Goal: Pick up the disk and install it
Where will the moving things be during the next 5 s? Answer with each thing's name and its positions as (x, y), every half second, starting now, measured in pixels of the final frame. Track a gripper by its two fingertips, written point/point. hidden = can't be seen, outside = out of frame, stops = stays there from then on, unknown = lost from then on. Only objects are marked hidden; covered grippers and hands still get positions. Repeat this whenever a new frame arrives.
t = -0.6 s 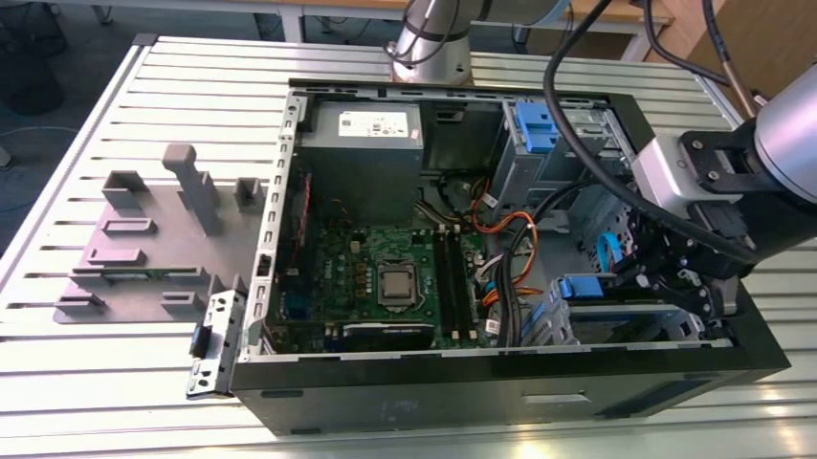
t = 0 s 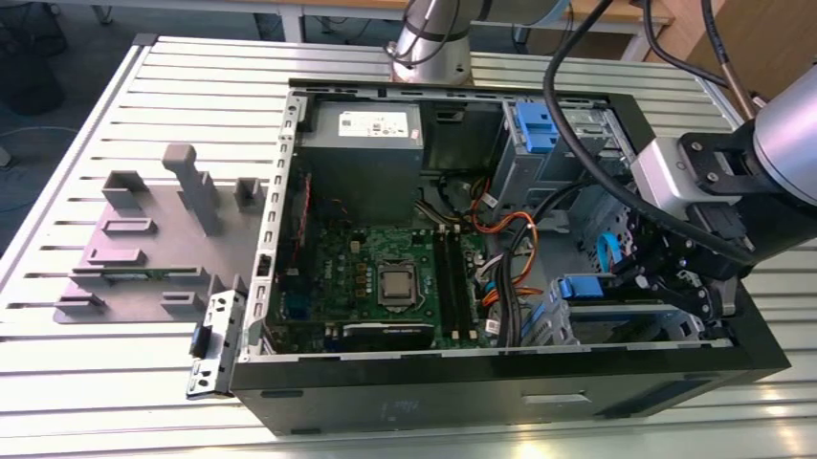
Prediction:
gripper: (636, 274)/(638, 280) (636, 274)/(638, 280) (635, 273)/(639, 282) (633, 268)/(641, 287) (636, 265)/(644, 285) (642, 258)/(650, 278) (642, 257)/(650, 277) (649, 267)/(649, 267) (657, 266)/(657, 267) (664, 265)/(665, 266) (670, 259)/(671, 260)

